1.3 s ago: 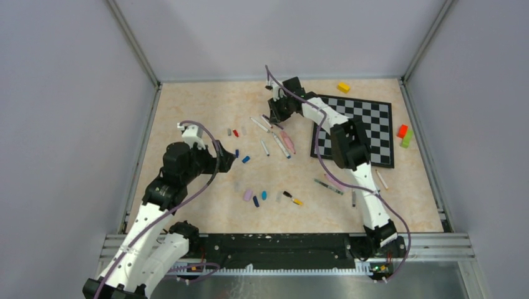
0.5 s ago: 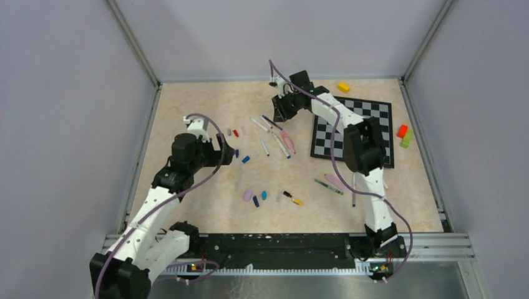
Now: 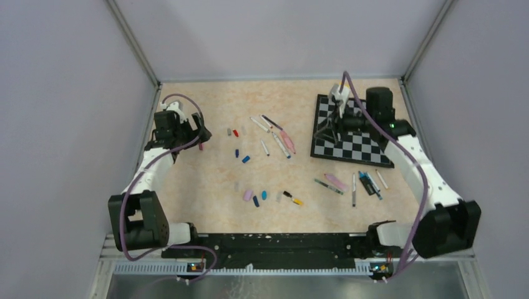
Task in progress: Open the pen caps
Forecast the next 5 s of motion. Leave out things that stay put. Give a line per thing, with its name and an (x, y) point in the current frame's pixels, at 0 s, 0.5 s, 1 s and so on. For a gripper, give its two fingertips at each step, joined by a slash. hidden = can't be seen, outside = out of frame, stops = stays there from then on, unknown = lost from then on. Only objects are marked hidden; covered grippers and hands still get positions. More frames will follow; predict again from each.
white pen body: (198, 131) (198, 131) (198, 131) (198, 131) (209, 130) (252, 152) (282, 169) (300, 172) (303, 175) (315, 183) (310, 176)
magenta pen cap: (200, 145) (199, 145) (199, 145) (199, 145) (211, 147) (250, 172) (277, 190) (292, 191) (292, 189) (296, 188) (295, 165)
robot's left gripper: (192, 142)/(211, 134) (195, 136)/(204, 133) (198, 138)/(202, 137) (200, 136)/(200, 136) (207, 125)/(207, 125) (257, 161)/(257, 161) (283, 175)/(283, 175) (300, 176)/(300, 176) (302, 176)/(302, 176) (270, 160)/(279, 168) (276, 166)/(285, 170)
robot's right gripper: (313, 135)/(317, 126) (315, 167)/(318, 158) (316, 166)/(318, 157) (316, 166)/(318, 157) (315, 172)/(316, 161) (319, 185)/(314, 173) (311, 170)/(305, 158) (306, 171)/(297, 163) (302, 172)/(301, 172) (310, 184)/(309, 183) (302, 180)/(302, 178)

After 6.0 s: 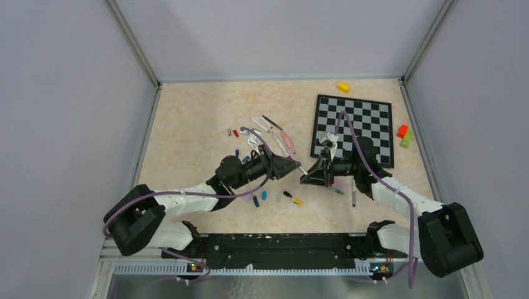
white pen body: (308, 174) (305, 174) (300, 171) (307, 150) (297, 115) (292, 118) (286, 121) stops
magenta pen cap: (293, 162) (293, 162) hidden hidden hidden hidden hidden hidden hidden hidden (253, 130)
robot's left gripper: (297, 161)/(300, 163) (296, 161)/(296, 161) (242, 122)/(242, 122) (240, 148)/(240, 148) (235, 163)/(235, 163) (231, 165)/(231, 165) (231, 167)/(231, 167) (233, 167)/(233, 167) (245, 144)/(245, 144) (256, 128)/(256, 128) (250, 130)/(255, 129)
robot's right gripper: (299, 180)/(300, 179) (298, 180)/(298, 180) (298, 185)/(298, 184) (307, 164)/(307, 163) (298, 122)/(298, 121) (289, 121)/(290, 120) (285, 123)/(288, 122) (291, 120)/(295, 117) (314, 153)/(318, 147) (321, 150)/(326, 143) (322, 150)/(327, 143)

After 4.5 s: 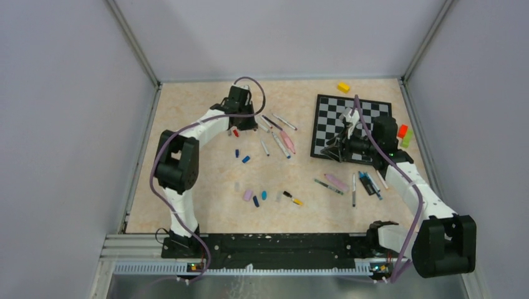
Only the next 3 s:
robot's left gripper: (256, 127)/(256, 127) (251, 130)/(255, 130) (239, 117)/(255, 117) (198, 106)/(223, 113) (201, 120)/(225, 126) (201, 124)/(224, 130) (200, 125)/(224, 131)
robot's right gripper: (321, 150)/(326, 143) (322, 150)/(327, 143) (331, 148)/(338, 138) (362, 111)/(390, 95) (383, 102)/(418, 94) (382, 104)/(417, 98) (379, 108)/(414, 101)

